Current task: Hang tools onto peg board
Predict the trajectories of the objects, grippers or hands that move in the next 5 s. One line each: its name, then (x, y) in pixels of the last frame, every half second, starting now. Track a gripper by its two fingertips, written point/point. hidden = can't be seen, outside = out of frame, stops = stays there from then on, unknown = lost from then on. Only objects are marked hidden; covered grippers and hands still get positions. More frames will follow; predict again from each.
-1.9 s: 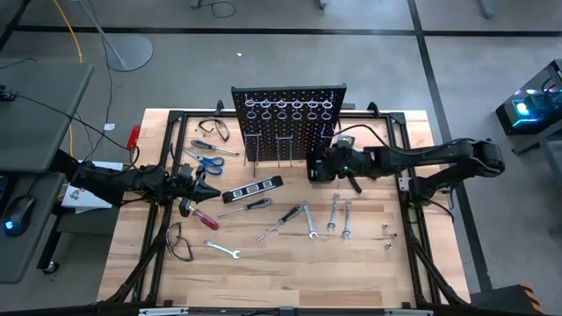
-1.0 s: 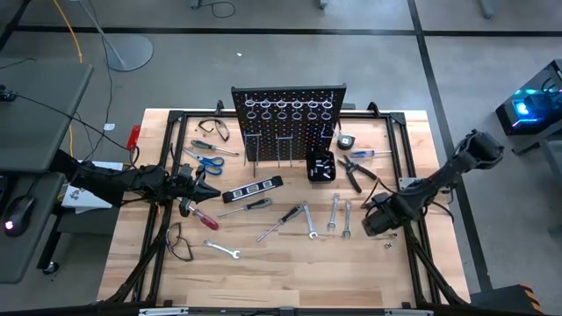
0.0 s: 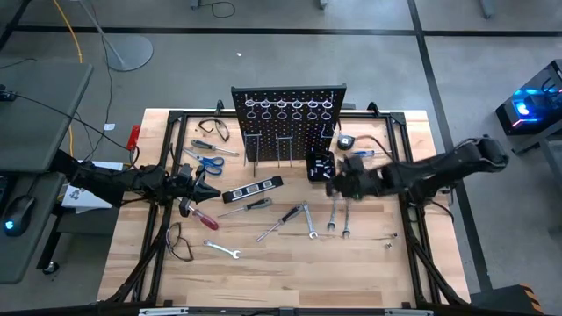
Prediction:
small silver bolt: (388, 246) (388, 246) (388, 246) hidden hidden hidden hidden hidden (320, 169) stops
robot's right gripper: (328, 178)/(329, 178) (319, 170)/(328, 167) (377, 226)/(387, 219) (381, 251)/(393, 246) (382, 247)/(393, 243) (381, 249)/(387, 247) (351, 213)/(353, 212) (317, 165)/(323, 162) (360, 210)/(368, 202) (392, 236)/(400, 229) (391, 239)/(399, 231)

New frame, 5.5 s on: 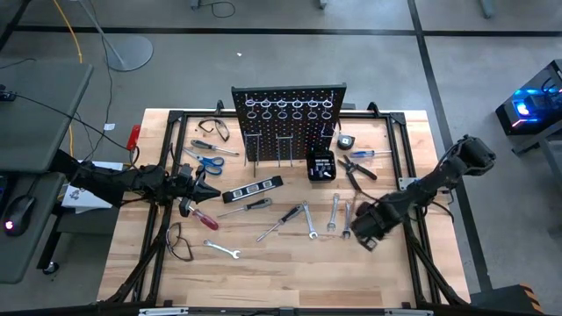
robot's left gripper: (221, 194)/(221, 194) (221, 194)/(221, 194) (221, 194)/(221, 194) (221, 194)/(221, 194) (215, 177)/(215, 177) (230, 176)/(230, 176) (257, 179)/(258, 180) (299, 199)/(299, 200) (328, 211)/(328, 211) stops
robot's right gripper: (374, 232)/(375, 230) (323, 169)/(327, 167) (336, 193)/(345, 185) (346, 212)/(356, 204) (351, 233)/(361, 225) (344, 221)/(357, 220) (350, 200)/(358, 200) (351, 202)/(351, 202) (349, 200)/(349, 200) stops

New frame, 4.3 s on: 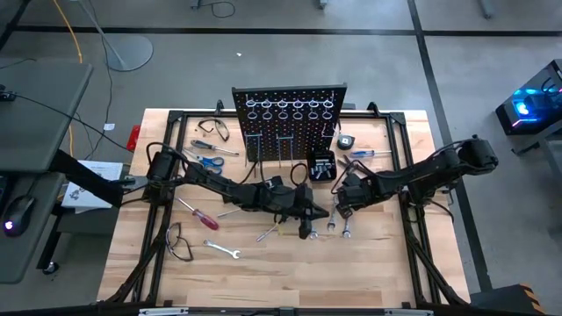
silver combination wrench: (347, 219) (356, 219) (357, 219) (357, 219) (356, 218) (349, 215) (337, 216) (336, 218) (333, 216) (330, 217) (326, 216)
robot's left gripper: (329, 214)/(329, 214) (326, 215)/(326, 215) (325, 216)/(325, 216) (325, 216)/(325, 216) (324, 216)/(324, 216) (318, 212)/(318, 212) (311, 214)/(311, 215) (321, 216)/(324, 226) (328, 219)/(332, 232) (322, 218)/(327, 231) (319, 207)/(322, 219)
robot's right gripper: (351, 202)/(351, 202) (348, 202)/(348, 202) (345, 202)/(345, 202) (345, 202)/(345, 202) (348, 203)/(348, 203) (355, 203)/(355, 203) (343, 203)/(343, 203) (343, 204)/(343, 204) (343, 198)/(343, 198) (344, 205)/(344, 205) (344, 216)/(344, 216)

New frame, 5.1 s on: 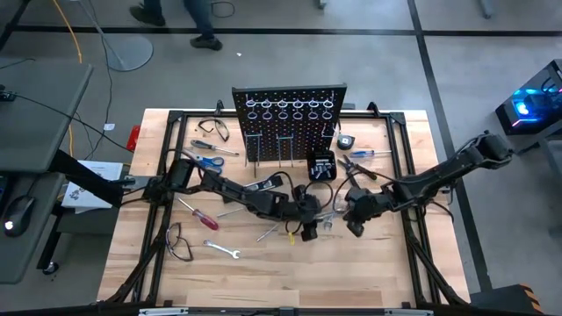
silver combination wrench: (325, 216) (320, 221) (316, 223) (315, 204) (316, 183) (309, 188) (304, 193) (304, 193) (302, 202) (265, 184) (246, 147)
robot's left gripper: (319, 207)/(322, 220) (306, 228)/(310, 240) (304, 227)/(307, 240) (305, 206)/(308, 220) (307, 179)/(308, 196) (303, 190)/(303, 206) (304, 193)/(305, 208) (304, 199)/(304, 200) (294, 200)/(294, 201) (254, 182)/(254, 182) (234, 151)/(234, 151)
robot's right gripper: (343, 220)/(343, 219) (339, 218)/(337, 205) (342, 215)/(340, 207) (339, 209)/(339, 209) (336, 204)/(336, 204) (322, 204)/(322, 204) (317, 202)/(317, 202) (317, 202)/(317, 202) (313, 196)/(313, 190) (336, 188)/(338, 179) (333, 185)/(336, 177)

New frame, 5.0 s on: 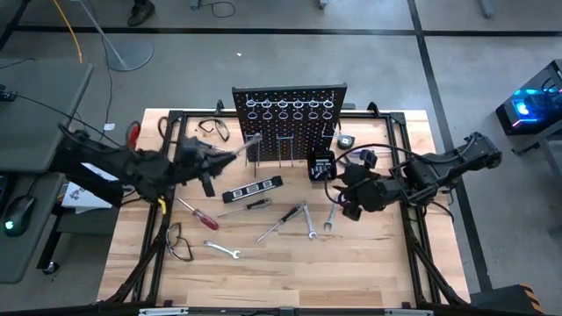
silver combination wrench: (246, 146) (243, 161) (236, 182) (235, 179) (235, 176) (236, 172) (234, 161) (234, 148) (235, 146) (237, 143) (239, 139)
robot's left gripper: (235, 153)/(235, 153) (231, 167)/(231, 167) (226, 190)/(226, 190) (226, 187)/(226, 187) (228, 182)/(228, 182) (229, 181)/(229, 181) (226, 170)/(227, 170) (227, 157)/(229, 158) (229, 163)/(233, 167) stops
robot's right gripper: (333, 185)/(336, 177) (332, 183)/(336, 176) (336, 183)/(339, 175) (336, 182)/(340, 174) (336, 182)/(340, 174) (337, 182)/(340, 174) (337, 182)/(340, 174) (336, 182)/(340, 174) (337, 185)/(341, 178) (340, 184)/(344, 177) (343, 155)/(346, 153)

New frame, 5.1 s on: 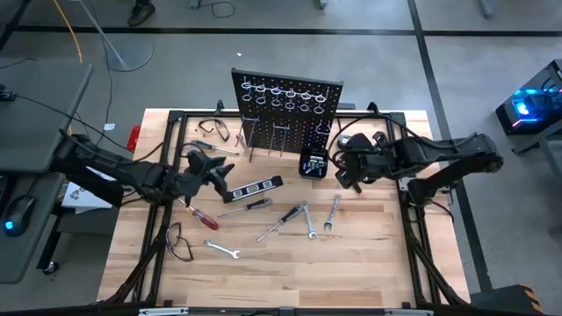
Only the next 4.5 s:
robot's left gripper: (227, 156)/(233, 162) (241, 149)/(241, 149) (245, 141)/(245, 141) (247, 133)/(247, 133) (246, 128)/(246, 128) (241, 142)/(241, 142) (226, 105)/(226, 105) (249, 95)/(249, 95) (250, 110)/(250, 110) (243, 107)/(243, 107)
robot's right gripper: (344, 155)/(344, 154) (344, 159)/(344, 159) (344, 163)/(344, 163) (344, 166)/(344, 166) (344, 168)/(344, 168) (344, 170)/(344, 170) (344, 169)/(344, 169) (344, 169)/(344, 169) (344, 174)/(344, 174) (349, 200)/(349, 200)

